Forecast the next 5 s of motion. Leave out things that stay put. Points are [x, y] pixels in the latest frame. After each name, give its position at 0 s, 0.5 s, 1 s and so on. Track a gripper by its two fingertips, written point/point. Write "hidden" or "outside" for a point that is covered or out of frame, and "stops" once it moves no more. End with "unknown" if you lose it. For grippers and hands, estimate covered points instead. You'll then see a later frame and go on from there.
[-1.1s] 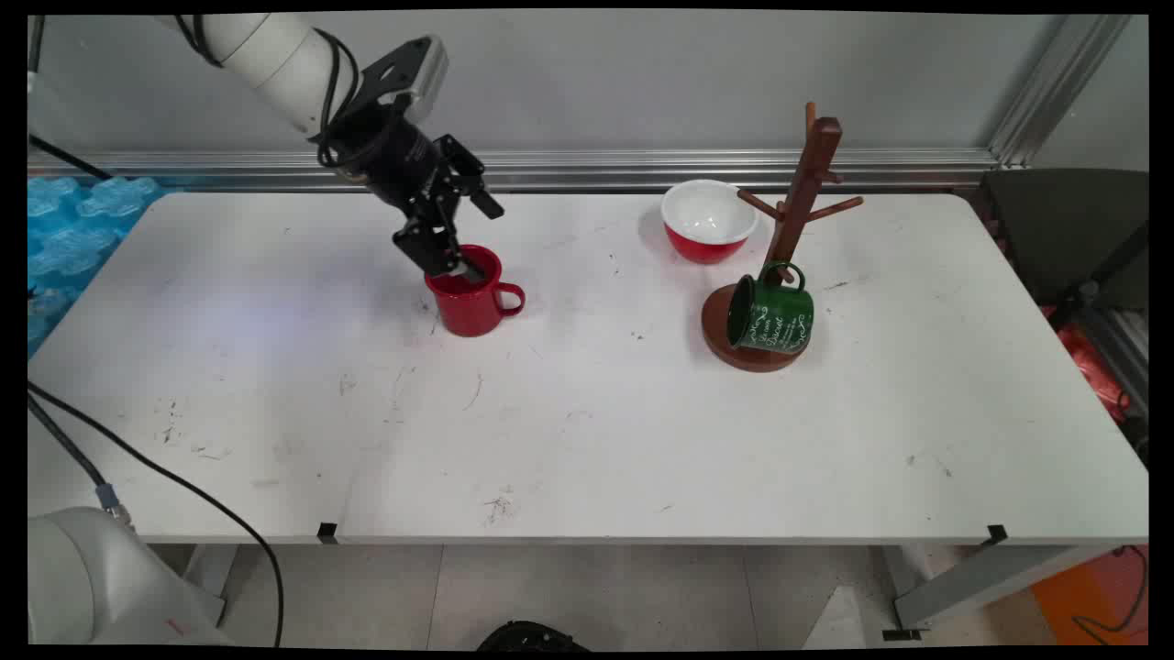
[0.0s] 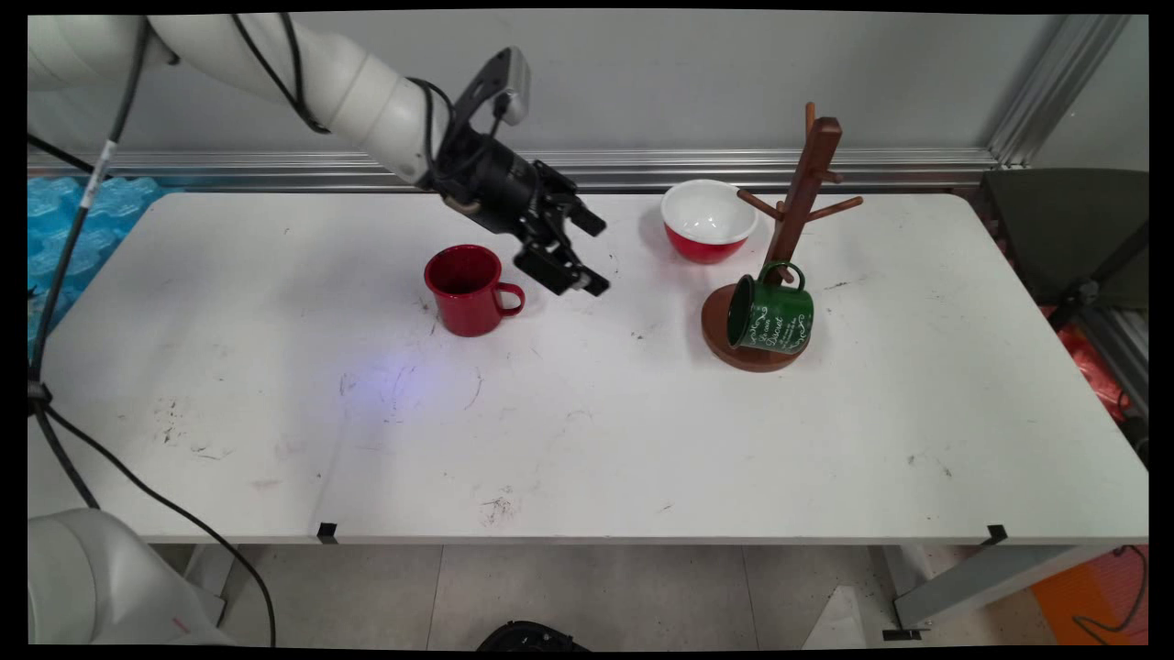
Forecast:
robot gripper: [605, 288]/[602, 229] [648, 300]/[638, 245] [688, 312]/[673, 261] [711, 324]/[694, 275] [726, 333]/[708, 285] [739, 338]/[719, 292] [750, 340]/[730, 296] [759, 343]/[739, 299] [767, 345]/[748, 302] [774, 336]/[760, 313] [770, 337]/[760, 316]

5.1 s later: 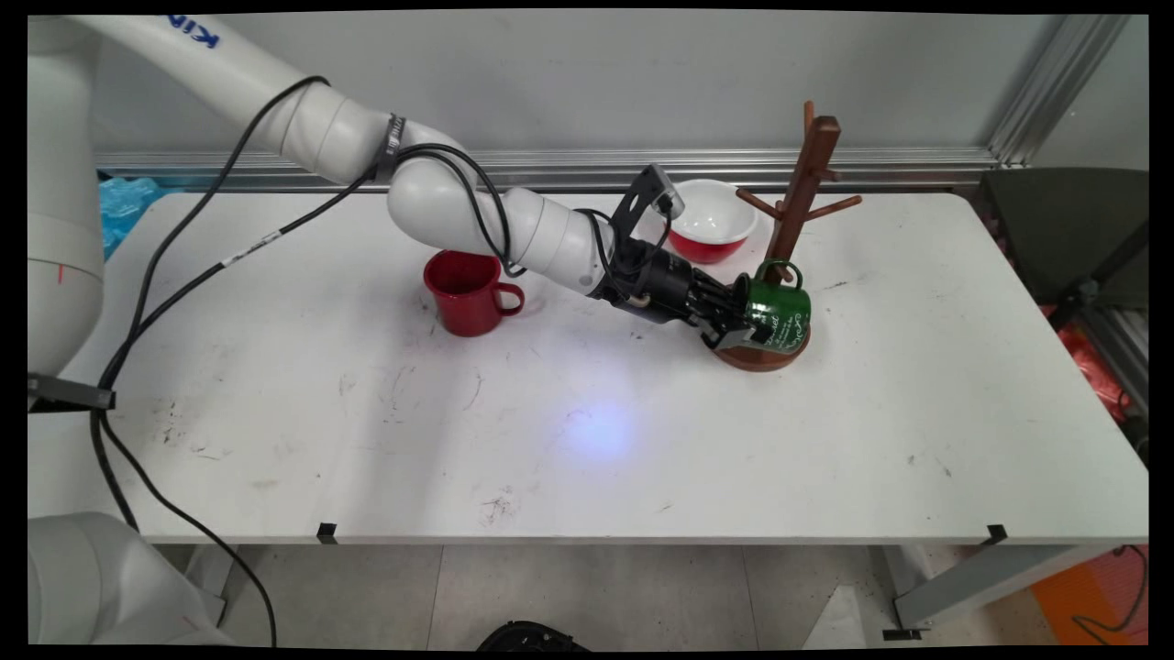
green mug: [770, 312] [775, 312] [757, 310] [704, 305] [651, 301] [572, 317] [500, 325] [458, 337] [446, 345] [451, 348] [462, 351]
robot gripper: [769, 337]/[759, 317] [770, 337]/[762, 317] [748, 335]/[743, 316] [692, 331]/[691, 312] [637, 326]/[640, 308] [553, 341]/[559, 325] [479, 348]/[488, 333] [434, 358]/[444, 343] [421, 365]/[432, 351] [429, 370]/[440, 355] [441, 373]/[451, 359]

